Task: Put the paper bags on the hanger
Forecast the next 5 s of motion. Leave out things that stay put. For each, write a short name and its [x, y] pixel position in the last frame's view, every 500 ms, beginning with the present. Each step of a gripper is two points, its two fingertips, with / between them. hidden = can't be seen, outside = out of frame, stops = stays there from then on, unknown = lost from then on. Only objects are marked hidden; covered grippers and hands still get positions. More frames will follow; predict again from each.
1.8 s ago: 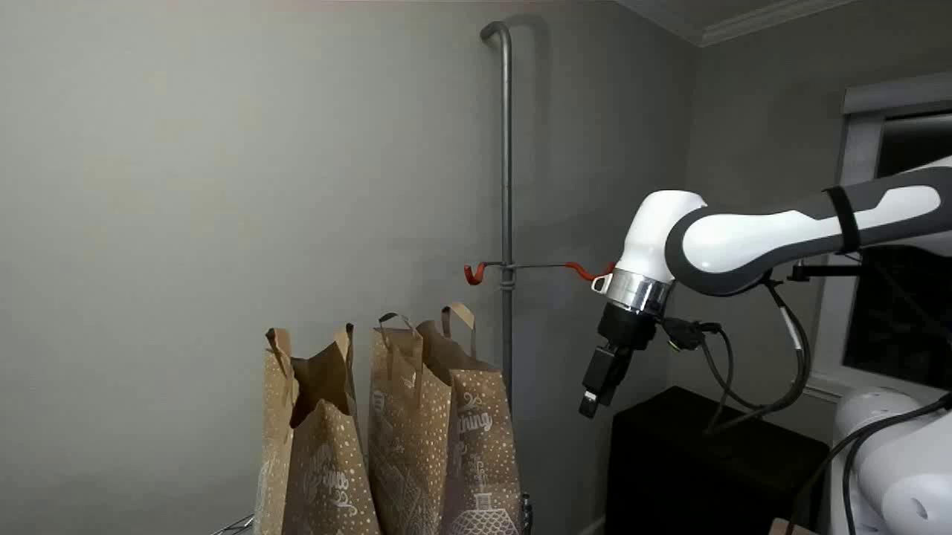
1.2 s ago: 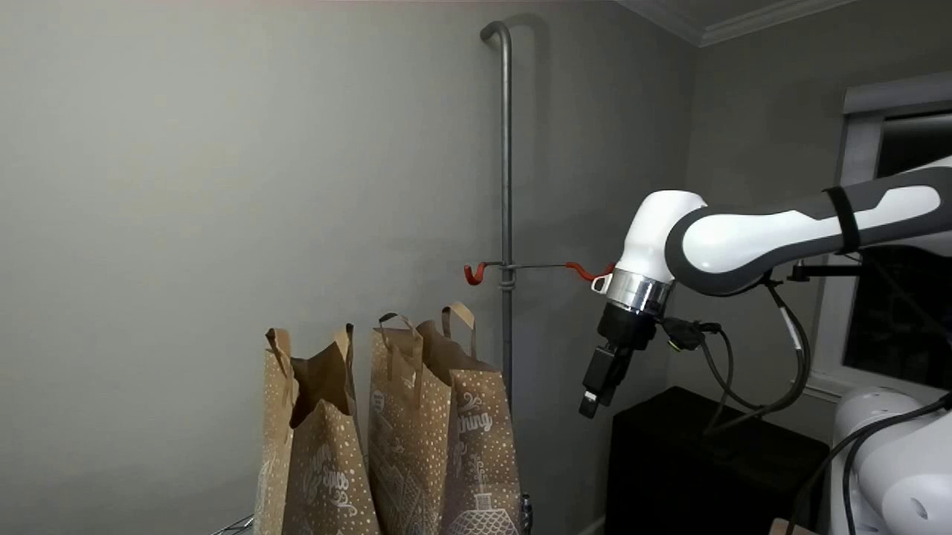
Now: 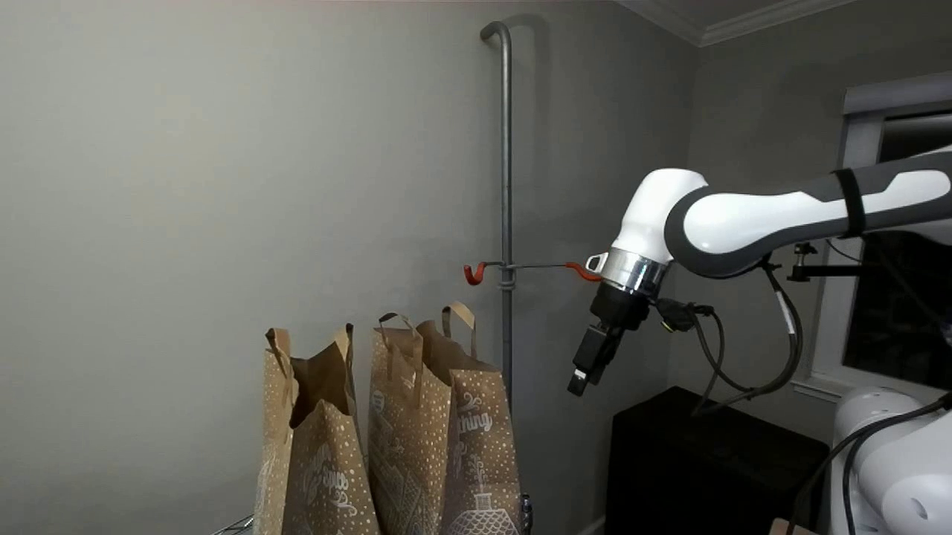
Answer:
brown paper bag with Trader Joe's print: [442, 441] [442, 441] [442, 441] [442, 441] [442, 441] [441, 441] [430, 443] [435, 443] [438, 442] [442, 438] [448, 414]
gripper: [591, 383]/[575, 393] [527, 307]/[505, 317] [477, 306]/[448, 317] [474, 305]/[445, 316] [478, 313]/[449, 323] [446, 314]/[413, 315] [409, 321]/[372, 323] [420, 333]/[394, 343] [416, 330]/[407, 334] [417, 336]/[416, 336] [438, 301]/[438, 301]

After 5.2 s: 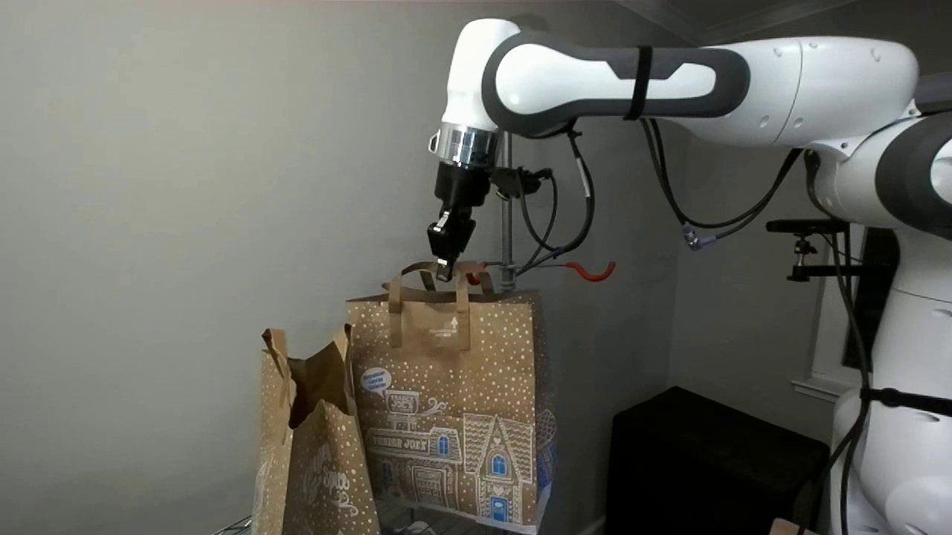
brown paper bag with Trader Joe's print: [451, 404] [449, 398] [455, 407] [520, 429] [599, 427] [620, 412] [618, 401] [638, 387] [632, 356] [647, 358] [623, 349]
gripper: [445, 279]/[444, 280] [447, 268]/[446, 268] [452, 277]/[452, 278] [522, 312]/[522, 313] [580, 307]/[580, 308] [603, 297]/[603, 297] [610, 295]/[610, 296] [626, 286]/[626, 286] [641, 267]/[642, 267] [647, 266]/[648, 266] [632, 259]/[632, 259]

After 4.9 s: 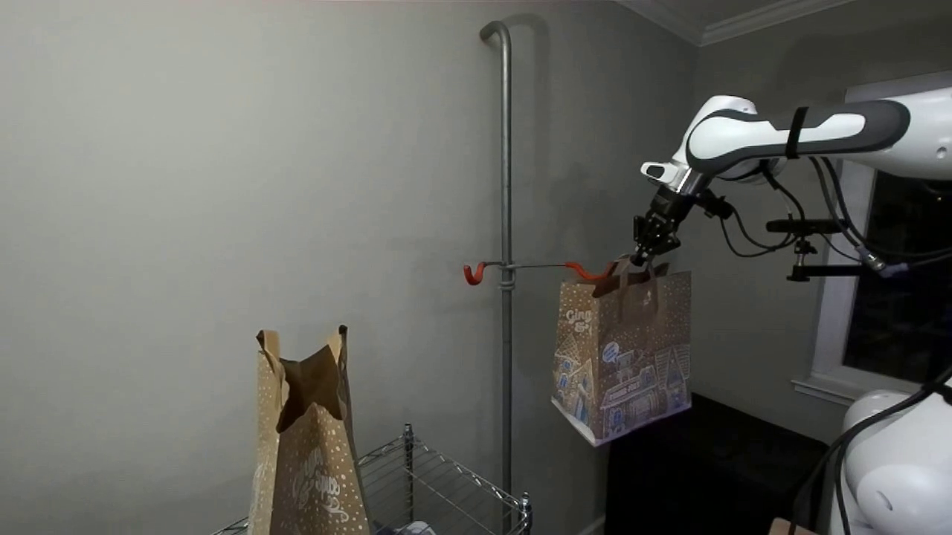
brown paper bag with Trader Joe's print: [622, 351] [627, 342] [616, 342] [616, 343] [615, 344] [613, 349] [612, 358] [603, 368] [595, 376] stops
gripper: [637, 265]/[637, 265] [625, 250]/[625, 251] [614, 254]/[614, 254] [604, 251]/[604, 251] [602, 253]/[602, 253] [605, 263]/[605, 264] [603, 263]/[605, 268] [604, 249]/[613, 266] [615, 231]/[624, 256] [611, 232]/[622, 254] [569, 265]/[577, 284]

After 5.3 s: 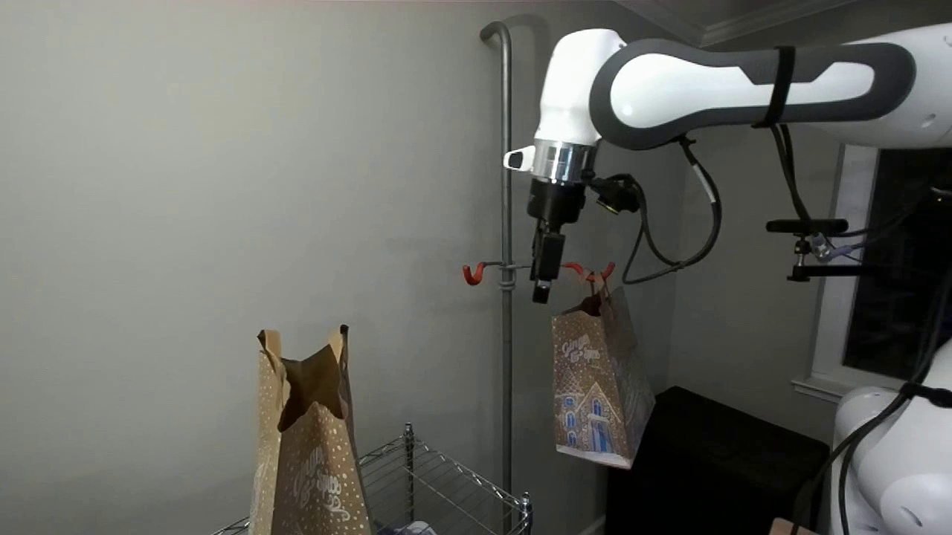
brown paper bag with Trader Joe's print: [599, 376] [571, 379] [587, 378] stops
brown paper bag with gingerbread houses: [308, 450] [308, 450] [308, 450] [308, 450] [308, 450] [309, 450] [319, 451] [330, 452] [344, 450] [380, 427] [418, 401]
gripper: [537, 281]/[540, 301] [462, 304]/[436, 319] [412, 319]/[372, 331] [404, 322]/[361, 331] [367, 354]/[310, 348] [326, 360]/[260, 351] [322, 366]/[271, 371] [328, 371]/[311, 374] [362, 354]/[358, 355] [398, 302]/[394, 303] [429, 277]/[427, 278]

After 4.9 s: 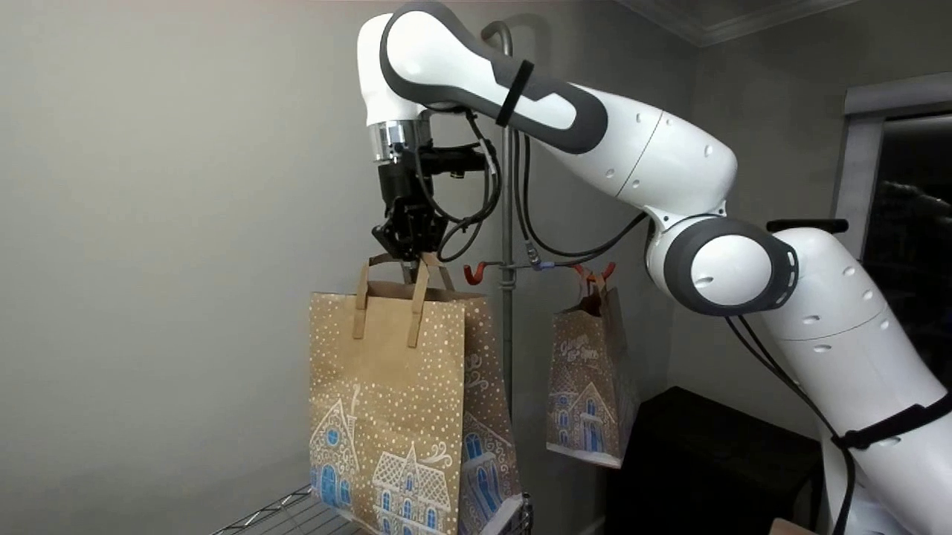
brown paper bag with gingerbread houses: [411, 407] [463, 361] [486, 341] [491, 331] [491, 333] [491, 334] [485, 336] [463, 341] [460, 348] [486, 359] [492, 364]
gripper: [423, 281]/[421, 282] [465, 247]/[464, 248] [488, 230]/[487, 230] [493, 229]/[492, 230] [492, 229]/[492, 230] [492, 230]/[492, 230] [492, 230]/[492, 230] [472, 235]/[471, 236] [463, 251]/[462, 252] [482, 258]/[482, 258] [495, 257]/[495, 258]

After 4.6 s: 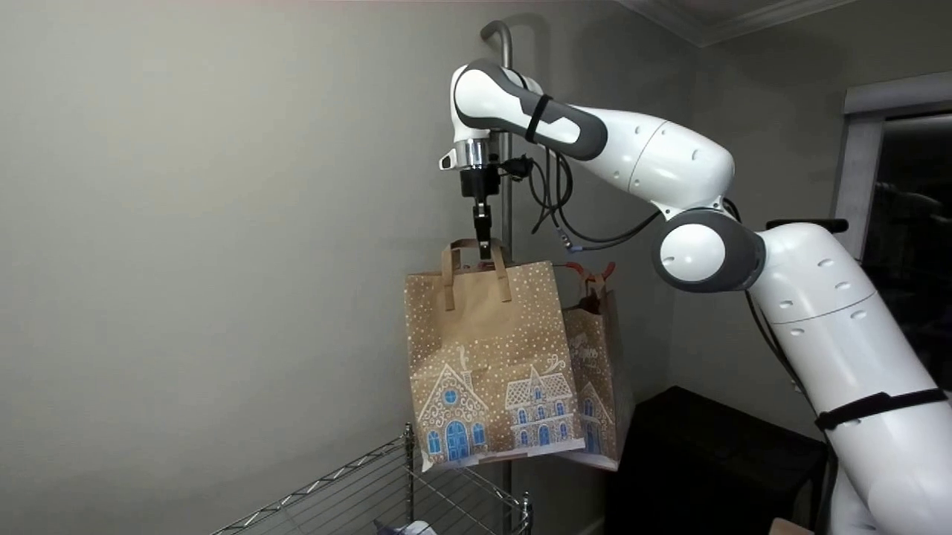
brown paper bag with gingerbread houses: [491, 361] [492, 364] [493, 367] [491, 370] [490, 374] [489, 376] [489, 380] [489, 386] [485, 389] stops
gripper: [487, 258]/[487, 259] [494, 257]/[494, 258] [492, 267]/[492, 267] [495, 278]/[495, 278] [499, 277]/[498, 278] [498, 277]/[497, 277] [497, 282]/[496, 282] [498, 290]/[496, 290] [504, 282]/[493, 284] [511, 264]/[493, 266] [503, 234]/[483, 240]

